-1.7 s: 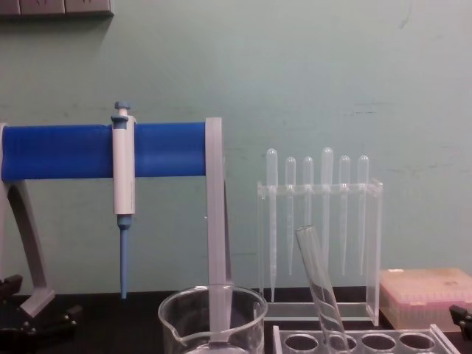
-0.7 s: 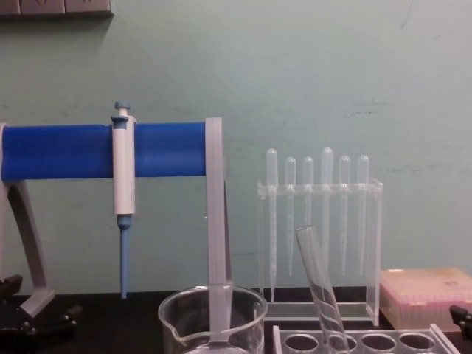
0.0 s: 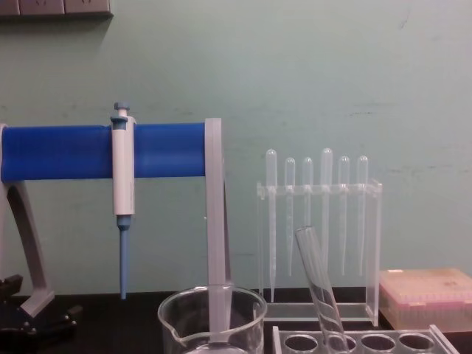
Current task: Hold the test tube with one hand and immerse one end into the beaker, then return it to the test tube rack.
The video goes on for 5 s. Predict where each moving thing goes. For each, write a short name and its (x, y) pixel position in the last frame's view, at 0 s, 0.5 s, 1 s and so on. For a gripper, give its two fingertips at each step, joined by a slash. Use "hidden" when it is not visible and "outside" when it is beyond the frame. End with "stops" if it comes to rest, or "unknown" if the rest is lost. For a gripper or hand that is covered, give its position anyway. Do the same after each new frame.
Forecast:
glass test tube: (333, 325) (333, 325) (333, 323) (334, 314) (334, 304) (336, 286) (341, 254) (346, 222) (347, 216) stops
robot's right gripper: outside (359, 306)/(397, 257) (291, 299)/(332, 258) (297, 290)/(326, 265) (298, 288)/(308, 278) (312, 204)/(323, 199) (324, 169)/(336, 165) stops

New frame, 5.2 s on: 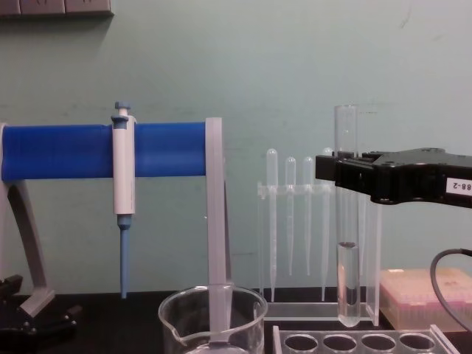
glass test tube: (347, 216) (347, 216) (347, 216) (347, 216) (347, 216) (315, 198) (255, 215) (218, 282) (219, 309) stops
robot's right gripper: (324, 169)/(336, 165) (324, 169)/(336, 165) (324, 169)/(336, 165) (324, 169)/(336, 165) (324, 169)/(336, 165) (309, 157)/(321, 153) (219, 145)/(233, 142) (195, 237)/(209, 231) (198, 265)/(211, 258) stops

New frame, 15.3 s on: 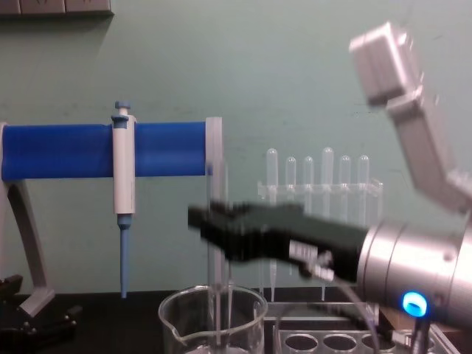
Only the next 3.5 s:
glass test tube: (218, 265) (263, 167) (330, 193) (338, 248) (335, 279) (334, 306) (333, 322) (333, 326)
robot's right gripper: (196, 217)/(210, 211) (242, 78)/(256, 76) (320, 160)/(333, 155) (312, 203)/(325, 197) (308, 230)/(321, 224) (305, 266)/(318, 259) (294, 284)/(320, 266) (372, 304)/(420, 264)

